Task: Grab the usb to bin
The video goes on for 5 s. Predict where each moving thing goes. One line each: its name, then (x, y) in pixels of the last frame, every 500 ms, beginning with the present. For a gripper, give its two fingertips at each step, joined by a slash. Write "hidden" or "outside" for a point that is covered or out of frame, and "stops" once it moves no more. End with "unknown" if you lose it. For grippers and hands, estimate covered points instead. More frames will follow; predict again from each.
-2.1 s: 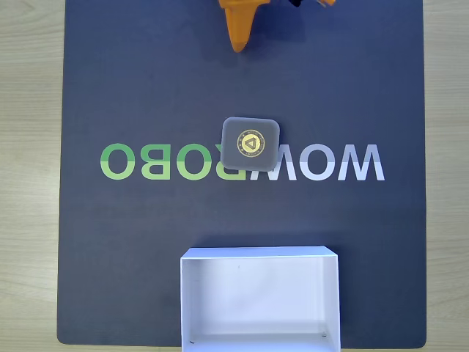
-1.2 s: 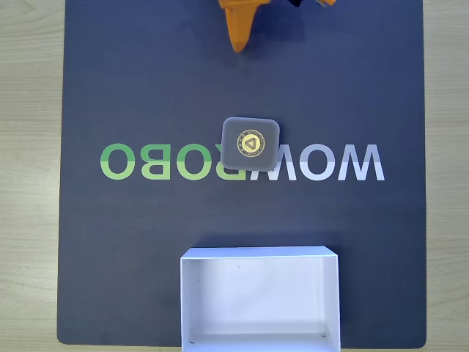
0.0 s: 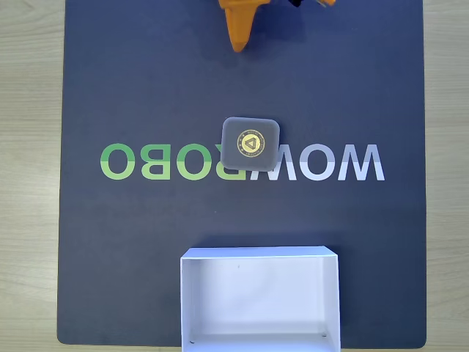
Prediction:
gripper: (240, 47)/(240, 47) (240, 47)/(240, 47) (241, 66)/(240, 65) (248, 89)/(248, 88) (249, 101)/(249, 100) (242, 117)/(243, 116) (245, 117)/(245, 116) (248, 99)/(246, 47) (248, 85)/(245, 13) (247, 102)/(245, 32) (251, 106)/(248, 38)

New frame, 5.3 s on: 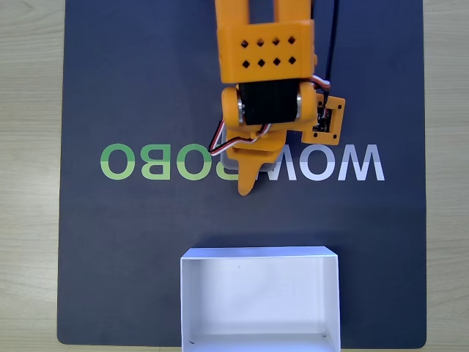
gray square case with gold emblem: (250, 144) (251, 146) (257, 173) (233, 191) (231, 227) (256, 282) (269, 307) (269, 306) stops
gripper: (251, 112)/(248, 46) (252, 124)/(250, 87) (259, 155)/(255, 115) (223, 173)/(226, 133) (244, 239)/(242, 195) (273, 291)/(267, 247) (272, 295)/(264, 253) (272, 295)/(260, 243) (274, 295)/(252, 207) (286, 319)/(257, 230) (311, 187)/(310, 185)

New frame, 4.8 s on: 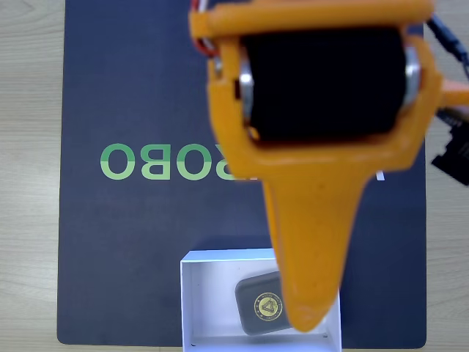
gripper: (303, 291)/(291, 266) (291, 11)/(290, 11) outside (252, 58)/(252, 58) (248, 44)/(248, 44) stops

